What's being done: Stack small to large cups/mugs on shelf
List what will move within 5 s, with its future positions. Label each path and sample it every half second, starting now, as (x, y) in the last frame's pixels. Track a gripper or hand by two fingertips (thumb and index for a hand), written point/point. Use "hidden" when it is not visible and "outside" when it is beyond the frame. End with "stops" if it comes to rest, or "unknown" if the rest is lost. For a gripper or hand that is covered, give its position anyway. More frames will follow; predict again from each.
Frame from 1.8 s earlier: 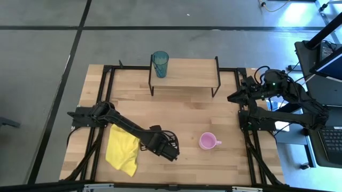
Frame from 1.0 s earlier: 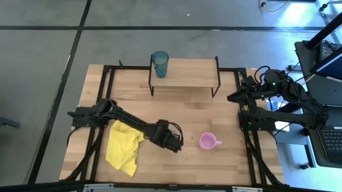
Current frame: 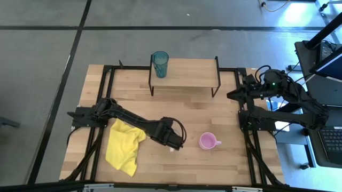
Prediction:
white patterned mug: (172, 139) (172, 139) (172, 139) (172, 139) (172, 139) (172, 139) (171, 139) (171, 140) (171, 140) (175, 131) (180, 110)
robot's left gripper: (164, 133)/(167, 134) (163, 134)/(166, 135) (163, 136)/(166, 138) (164, 134)/(167, 135) (164, 137)/(167, 138) (163, 138)/(166, 138) (164, 137)/(168, 138) (165, 137)/(168, 137) (167, 136)/(167, 136) (174, 131)/(174, 131) (175, 104)/(176, 105)

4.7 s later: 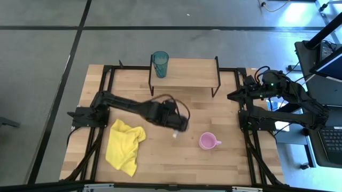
white patterned mug: (178, 126) (181, 100) (182, 88) (181, 78) (181, 74) (181, 73) (182, 74) (182, 74) (181, 75) stops
robot's left gripper: (174, 120)/(174, 120) (176, 95)/(177, 95) (178, 84)/(178, 85) (174, 73)/(174, 73) (174, 68)/(174, 68) (173, 68)/(174, 68) (175, 69)/(175, 69) (176, 71)/(176, 71) (174, 72)/(175, 72) stops
robot's right gripper: (227, 99)/(227, 97) (222, 94)/(222, 92) (211, 86)/(211, 86) (201, 71)/(201, 71) (193, 60)/(193, 60) (187, 53)/(187, 53) (189, 57)/(189, 57) (189, 59)/(189, 59) (186, 65)/(186, 65) stops

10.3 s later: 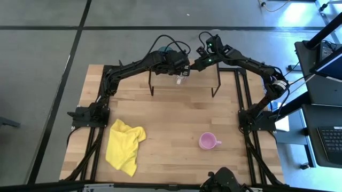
robot's left gripper: (175, 68)/(178, 69) (174, 71)/(177, 72) (174, 71)/(177, 72) (174, 70)/(178, 70) (173, 79)/(176, 80) (170, 83)/(172, 84) (173, 87)/(173, 87) (175, 87)/(175, 87) (178, 84)/(178, 84) (181, 81)/(181, 81) (181, 82)/(181, 82)
robot's right gripper: (187, 69)/(187, 69) (187, 69)/(187, 69) (188, 70)/(188, 70) (188, 69)/(188, 69) (189, 69)/(189, 69) (189, 69)/(189, 69) (189, 70)/(189, 70) (189, 71)/(189, 71) (192, 66)/(192, 66) stops

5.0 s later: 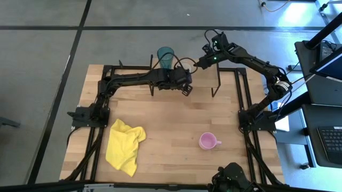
robot's left gripper: (181, 82)/(181, 82) (182, 82)/(182, 82) (181, 80)/(181, 80) (181, 79)/(181, 79) (184, 78)/(184, 78) (184, 84)/(184, 84) (177, 83)/(177, 83) (166, 85)/(166, 85) (162, 87)/(162, 87) stops
robot's right gripper: (193, 65)/(193, 65) (193, 65)/(193, 65) (194, 66)/(194, 66) (194, 66)/(194, 66) (194, 66)/(194, 66) (195, 68)/(195, 68) (195, 58)/(195, 58) (190, 46)/(190, 46) (181, 45)/(181, 45) (175, 52)/(175, 52) (174, 57)/(174, 57)

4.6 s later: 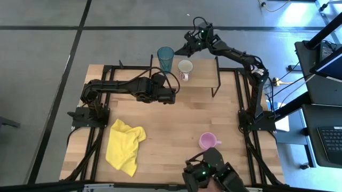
hand on the left: outside outside outside outside outside outside (136, 188)/(144, 179) (133, 187)/(141, 179) (132, 189)/(139, 183) (131, 191)/(138, 186) (131, 191)/(138, 186)
hand on the right: (205, 191)/(199, 189) (208, 191)/(202, 190) (209, 191)/(203, 189) (210, 191)/(204, 187) (210, 190)/(205, 185) (210, 190)/(205, 185) stops
robot's left gripper: (160, 88)/(160, 88) (160, 88)/(160, 88) (153, 78)/(153, 78) (145, 60)/(145, 60) (147, 43)/(147, 43) (157, 40)/(157, 40) (168, 48)/(168, 48) (166, 48)/(166, 48) (167, 54)/(167, 54) (165, 57)/(165, 57) (165, 58)/(165, 58)
robot's right gripper: (174, 54)/(174, 54) (174, 57)/(174, 57) (174, 55)/(174, 55) (178, 50)/(178, 50) (177, 53)/(177, 53) (178, 50)/(178, 50) stops

